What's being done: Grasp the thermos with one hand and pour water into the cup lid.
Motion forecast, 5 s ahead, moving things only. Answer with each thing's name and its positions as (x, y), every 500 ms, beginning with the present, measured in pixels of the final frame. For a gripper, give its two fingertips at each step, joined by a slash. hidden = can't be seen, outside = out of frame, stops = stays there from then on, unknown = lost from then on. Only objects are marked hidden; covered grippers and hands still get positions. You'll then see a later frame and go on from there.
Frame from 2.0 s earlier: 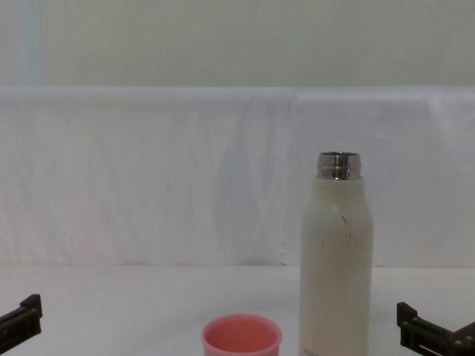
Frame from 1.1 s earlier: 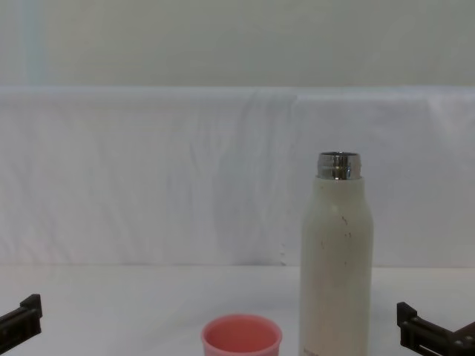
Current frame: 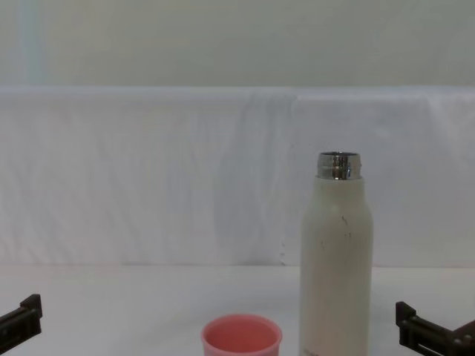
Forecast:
robot's right gripper: (398, 302)/(474, 290) (383, 295)/(456, 286) (364, 296)/(431, 281) (347, 282)/(410, 267) (332, 282)/(392, 268) (315, 282)/(374, 268) (312, 278)/(371, 266) (308, 276)/(367, 265) (304, 273)/(363, 261) (300, 273)/(358, 262) (299, 272)/(357, 261)

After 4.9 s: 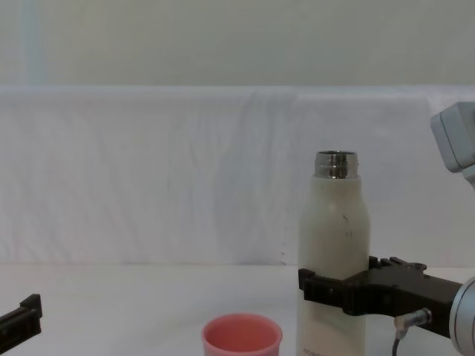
white thermos with steel neck: (333, 263) (334, 263) (334, 263) (334, 263) (340, 261) (369, 247) (389, 242) (387, 252) (371, 269) (361, 274) (356, 279)
robot's right gripper: (300, 272)/(357, 261) (299, 271)/(356, 260) (299, 271)/(356, 261) (300, 271)/(354, 261) (304, 267)/(358, 257) (333, 248)/(389, 233) (358, 255)/(408, 217) (356, 275)/(399, 223) (349, 298)/(381, 234) (345, 304)/(371, 236) (344, 313)/(364, 243)

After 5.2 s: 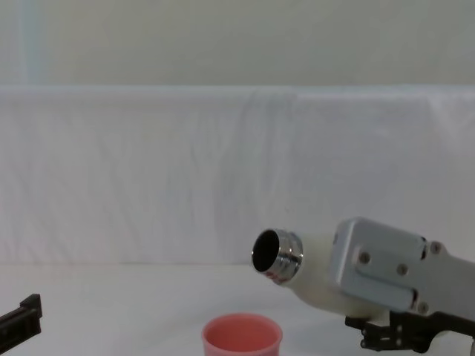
robot's right gripper: (345, 315)/(363, 244) (350, 317)/(364, 245) (352, 321)/(363, 249) (352, 322)/(360, 249) (356, 322)/(361, 249) (351, 318)/(354, 246) (352, 317)/(353, 244) (353, 313)/(353, 240) stops

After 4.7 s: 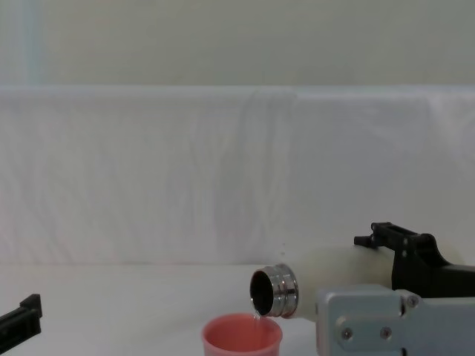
white thermos with steel neck: (357, 282) (356, 282) (354, 281) (353, 281) (352, 282) (352, 276) (358, 268) (374, 258) (385, 250) (373, 251) (361, 253)
robot's right gripper: (357, 315)/(356, 242) (355, 315)/(354, 242) (354, 314)/(352, 241) (352, 313)/(350, 240) (353, 315)/(350, 242) (352, 315)/(351, 243) (346, 293)/(360, 223) (352, 269)/(387, 207) (359, 271)/(406, 223) (358, 262)/(413, 231) (334, 264)/(390, 242)

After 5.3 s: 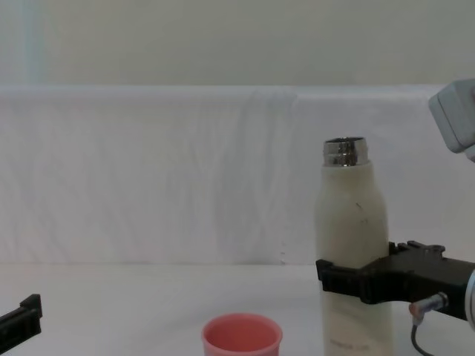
white thermos with steel neck: (353, 254) (336, 258) (331, 259) (333, 262) (335, 265) (336, 265) (335, 266) (335, 266) (337, 266) (340, 266) (343, 267)
robot's right gripper: (319, 262)/(375, 247) (299, 265)/(356, 255) (298, 266)/(355, 256) (298, 269)/(354, 259) (301, 274)/(358, 265) (302, 274)/(359, 266) (300, 275)/(360, 266) (298, 275)/(358, 266) (311, 279)/(372, 267) (340, 279)/(402, 269) (347, 287)/(410, 276)

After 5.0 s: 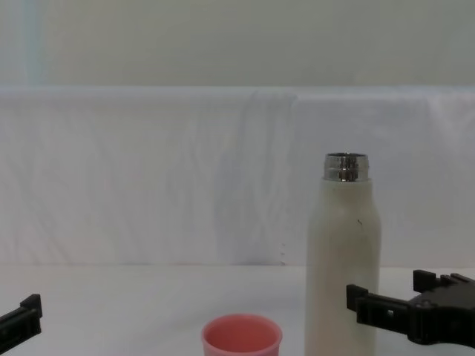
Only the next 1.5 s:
robot's right gripper: (347, 287)/(410, 276) (320, 311)/(385, 293) (299, 331)/(364, 313) (299, 331)/(364, 313)

